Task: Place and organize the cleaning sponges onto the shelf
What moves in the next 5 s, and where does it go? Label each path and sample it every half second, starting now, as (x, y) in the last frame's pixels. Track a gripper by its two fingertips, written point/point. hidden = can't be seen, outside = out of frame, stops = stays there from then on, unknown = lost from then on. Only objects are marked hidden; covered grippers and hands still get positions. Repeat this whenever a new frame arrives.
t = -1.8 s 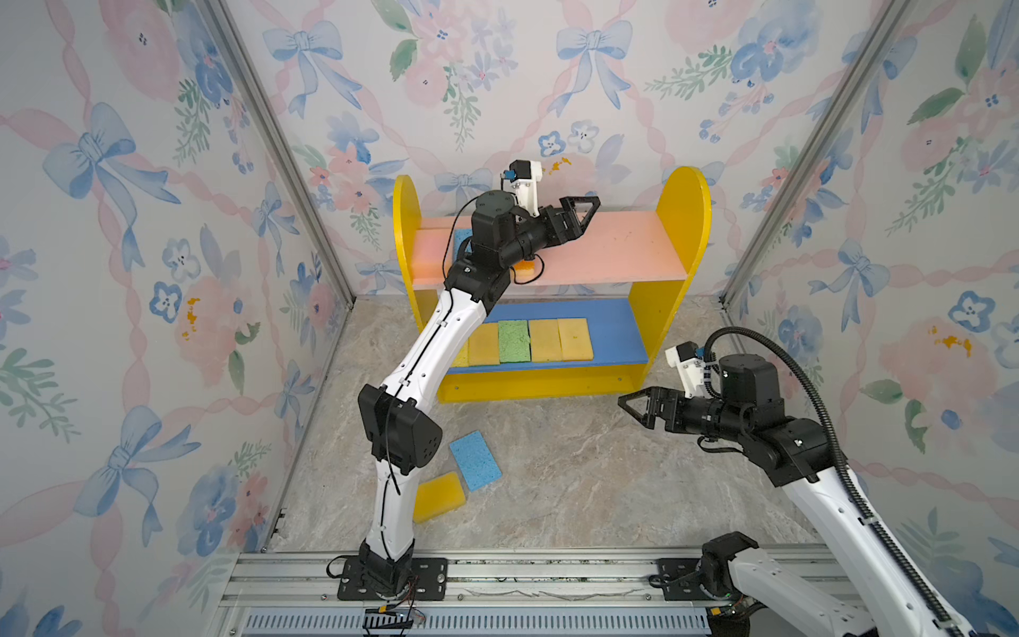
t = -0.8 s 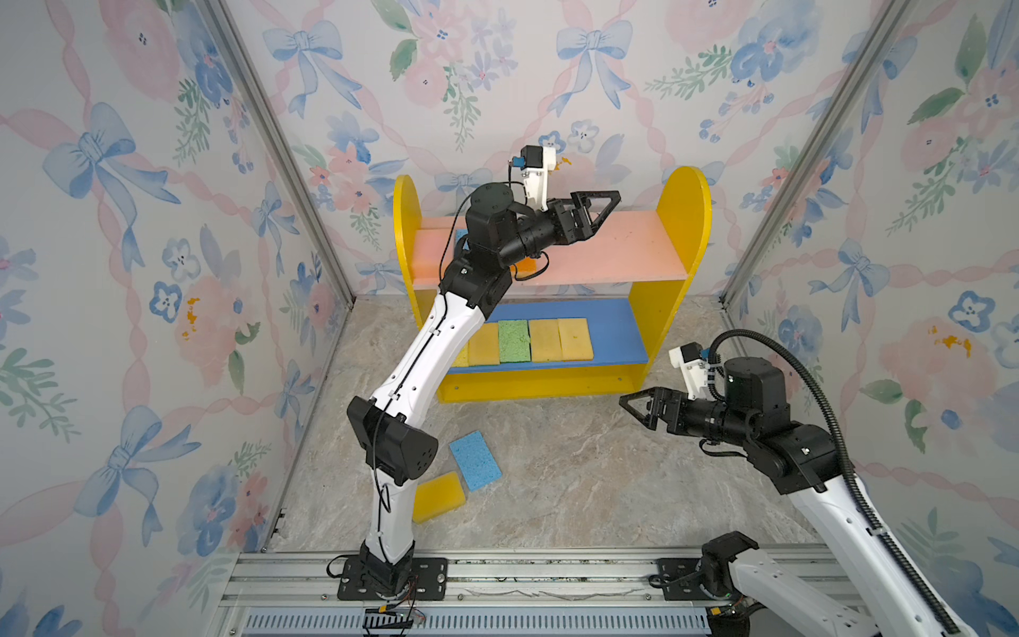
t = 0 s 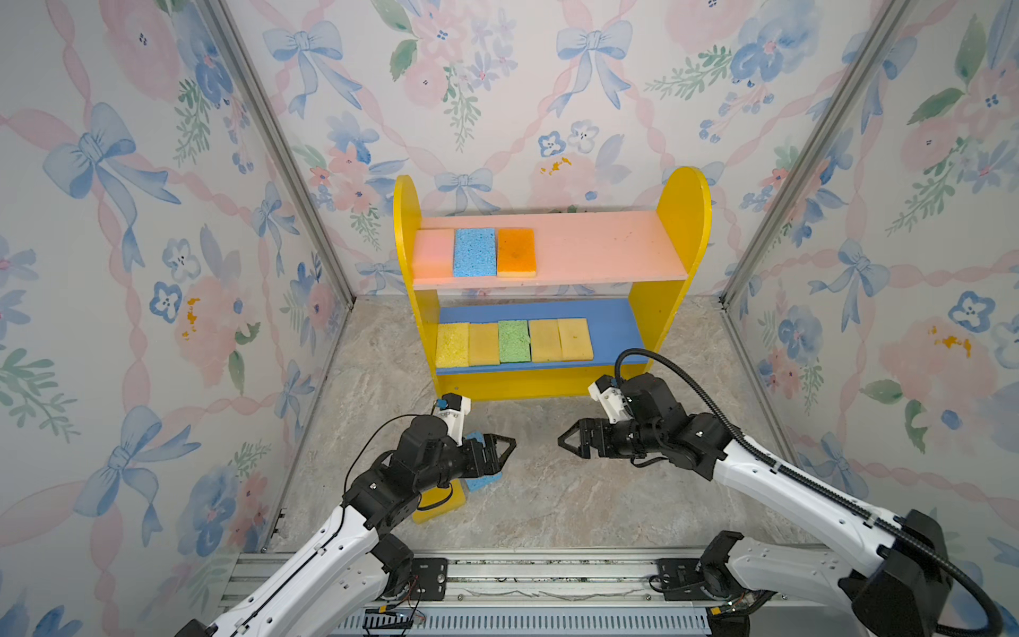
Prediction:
blue sponge: (474, 460) (474, 460) (476, 460) (494, 468) (506, 474) (510, 472) (541, 447) (596, 417) (627, 401) (613, 400) (602, 404)
robot's left gripper: (482, 445)/(514, 442) (444, 458)/(478, 440) (448, 456)/(477, 441) (476, 457)/(497, 447) (489, 462)/(505, 455) (489, 465)/(503, 459) (483, 433)/(509, 422) (492, 419)/(516, 413) (526, 416)/(549, 421) (537, 421)/(559, 430) (539, 417)/(560, 427)
robot's right gripper: (559, 442)/(589, 443) (502, 472)/(532, 467) (497, 461)/(519, 460) (506, 462)/(525, 463) (521, 469)/(533, 472) (517, 467)/(520, 468) (545, 441)/(546, 442) (618, 411)/(619, 411) (649, 387)/(650, 387) (626, 389)/(626, 388) (616, 392)/(617, 392)

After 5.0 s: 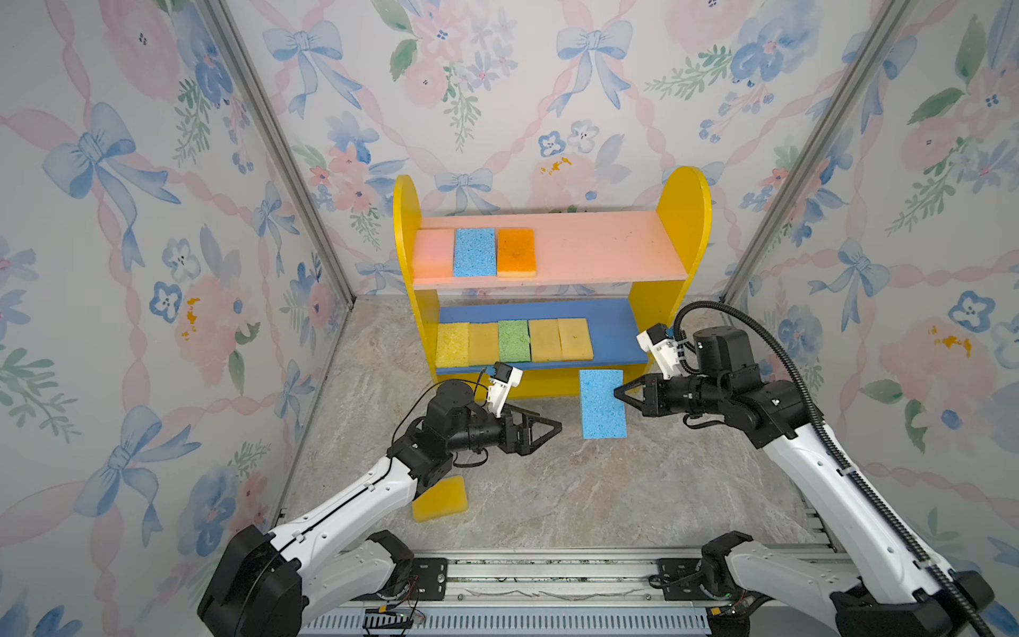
blue sponge: (602, 404) (592, 406) (580, 414) (576, 416) (574, 418) (555, 410) (531, 405) (505, 401) (475, 393) (462, 388) (463, 387)
robot's left gripper: (539, 417)/(560, 427) (550, 416)/(567, 424) (566, 418)/(576, 422) (572, 418)/(574, 418) (571, 421)/(572, 421) (554, 415)/(555, 415) (526, 407)/(527, 406) (503, 406)/(503, 405) (468, 395)/(469, 394) stops
robot's right gripper: (616, 392)/(617, 392) (605, 396)/(606, 396) (590, 403)/(591, 403) (587, 404)/(588, 403) (577, 405)/(599, 401) (580, 398)/(609, 396) (597, 380)/(625, 389) (587, 382)/(612, 400) (534, 397)/(563, 409) (479, 404)/(506, 407) (472, 407)/(490, 410)

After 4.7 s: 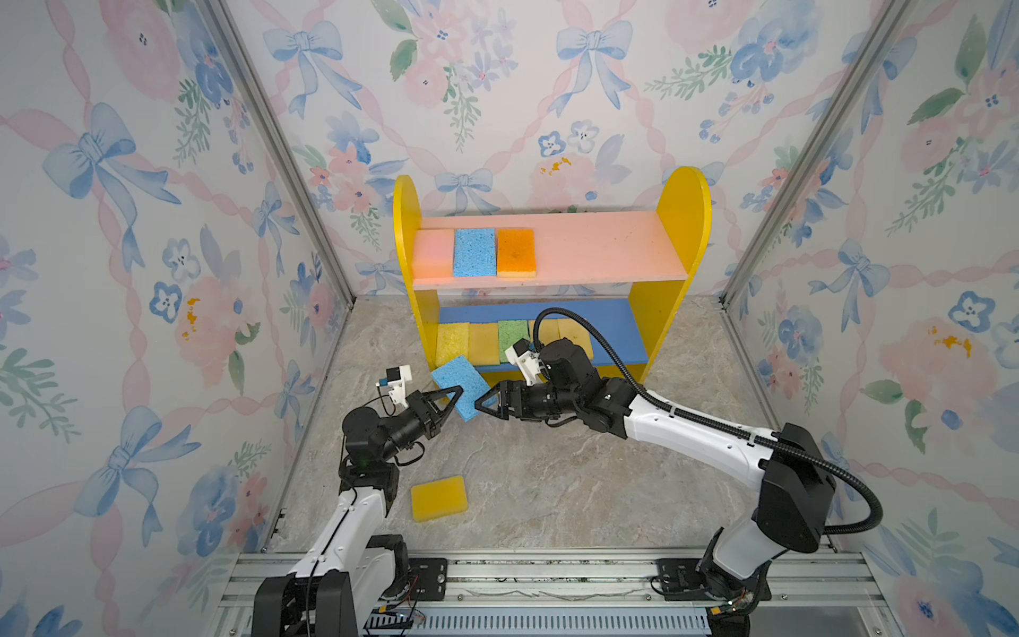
blue sponge: (462, 387) (464, 388) (466, 388) (476, 389) (521, 394) (594, 359) (643, 266) (601, 229) (574, 226) (561, 234) (557, 241)
robot's left gripper: (461, 391)/(461, 390) (464, 393)/(464, 392) (467, 394)/(467, 393) (467, 395)/(467, 392) (465, 401)/(467, 389) (458, 410)/(468, 397) (435, 398)/(463, 394) stops
robot's right gripper: (475, 406)/(498, 408) (472, 405)/(488, 408) (483, 402)/(493, 404) (489, 400)/(492, 401) (538, 405)/(539, 405) (642, 384)/(644, 384) (679, 288)/(681, 289) (610, 245)/(612, 246) (582, 239)/(583, 241) (569, 250)/(571, 252) (564, 257)/(567, 261)

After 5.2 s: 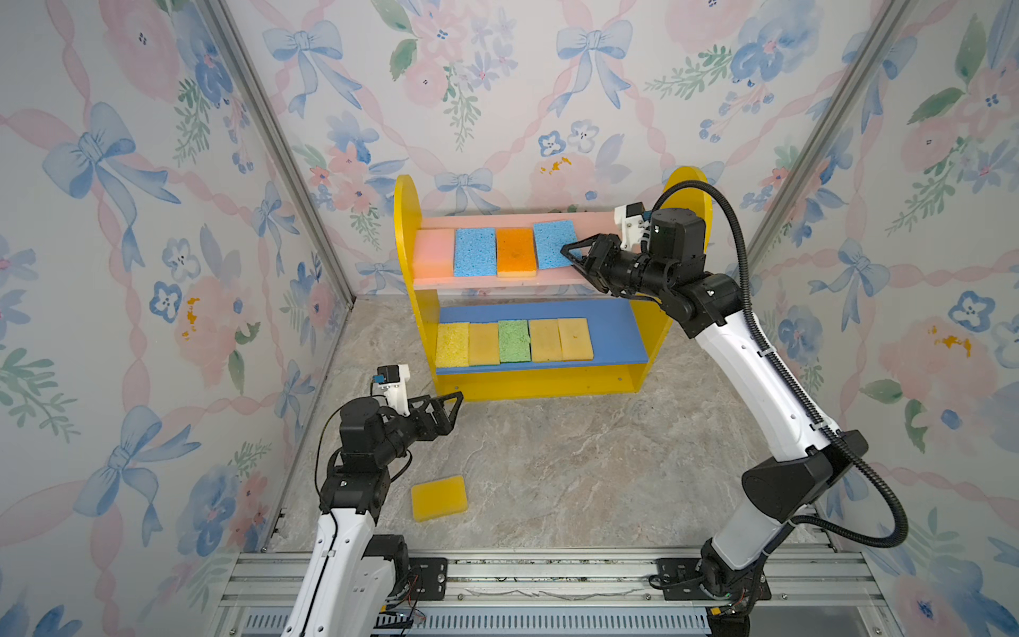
yellow sponge: (438, 498) (438, 498) (438, 498) (438, 498) (438, 498) (438, 498) (438, 498) (438, 498) (437, 496) (435, 494) (461, 474)
robot's left gripper: (430, 398)/(461, 395) (430, 398)/(461, 395) (430, 398)/(461, 395) (430, 398)/(461, 395) (430, 398)/(461, 395) (434, 406)/(465, 399) (430, 411)/(462, 401) (387, 422)/(420, 399) (374, 427)/(408, 401) stops
robot's right gripper: (563, 249)/(571, 261) (566, 251)/(577, 266) (559, 255)/(576, 267) (556, 268)/(585, 272) (567, 340)/(600, 336) (567, 441)/(601, 440) (485, 519)/(507, 479) (461, 522)/(459, 475) (452, 511)/(450, 467) (449, 502)/(450, 466) (468, 504)/(469, 481)

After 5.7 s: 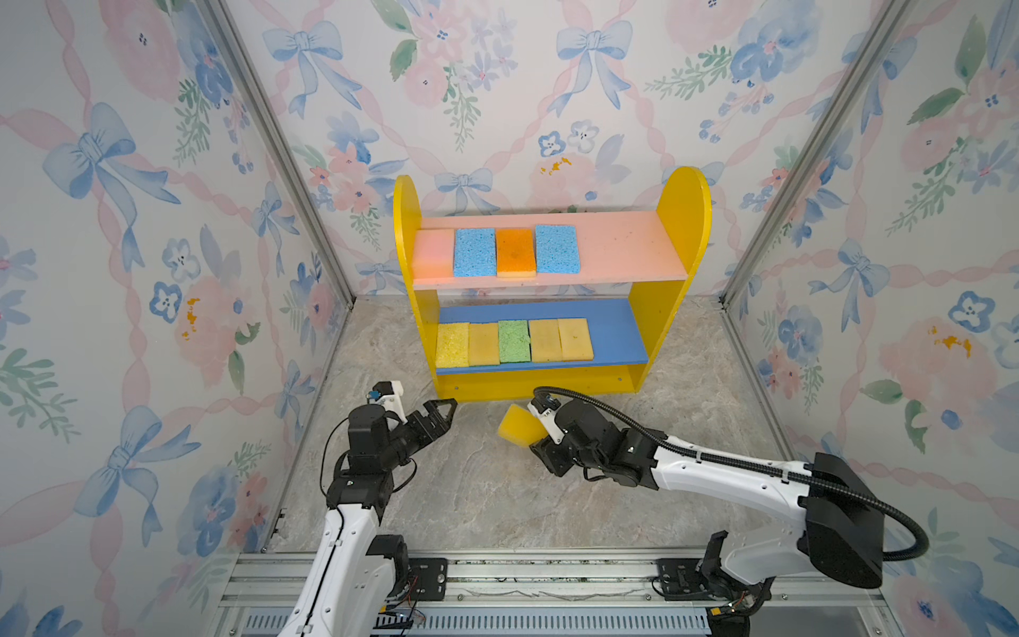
yellow sponge: (524, 427) (534, 422) (544, 417) (552, 413) (549, 417) (546, 421) (543, 422) (541, 421) (540, 419) (555, 407) (614, 345)
robot's left gripper: (431, 420)/(456, 402) (513, 442)/(527, 430) (546, 415)/(559, 404) (550, 412)/(554, 409) (533, 407)/(538, 403) (540, 410)/(543, 408) (541, 416)/(543, 415) (541, 415)/(542, 414) (538, 411)/(539, 411) (527, 404)/(531, 401) (477, 382)/(486, 384)
robot's right gripper: (532, 447)/(548, 433) (558, 426)/(580, 417) (555, 432)/(576, 422) (549, 437)/(582, 420) (613, 391)/(649, 393) (585, 423)/(600, 418) (558, 439)/(565, 435) (551, 445)/(555, 443) (551, 443)/(555, 443) (559, 437)/(564, 436) (630, 373)/(638, 372)

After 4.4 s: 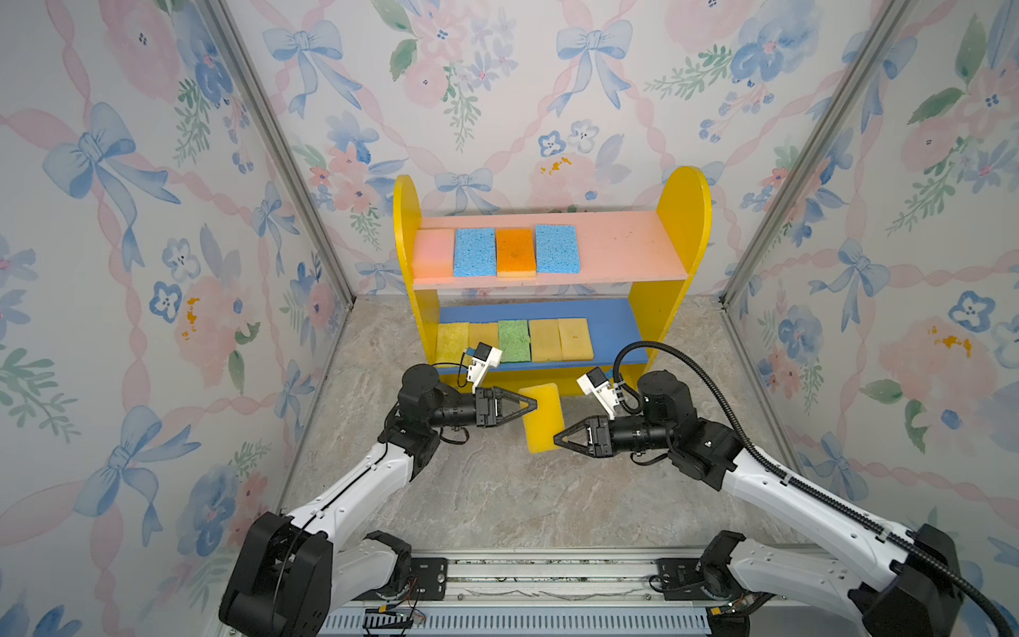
yellow sponge: (541, 417) (608, 365) (635, 264) (621, 256) (607, 247) (603, 245) (605, 248) (600, 247) stops
robot's left gripper: (532, 408)/(535, 405) (487, 384)/(493, 387) (458, 387)/(482, 388) (450, 398)/(478, 399) stops
robot's right gripper: (554, 441)/(558, 440) (616, 390)/(623, 388) (639, 294)/(648, 293) (608, 266)/(615, 266) (610, 260)/(618, 262) (609, 257)/(628, 262) (609, 243)/(631, 251) (596, 232)/(617, 241) (583, 231)/(606, 239) stops

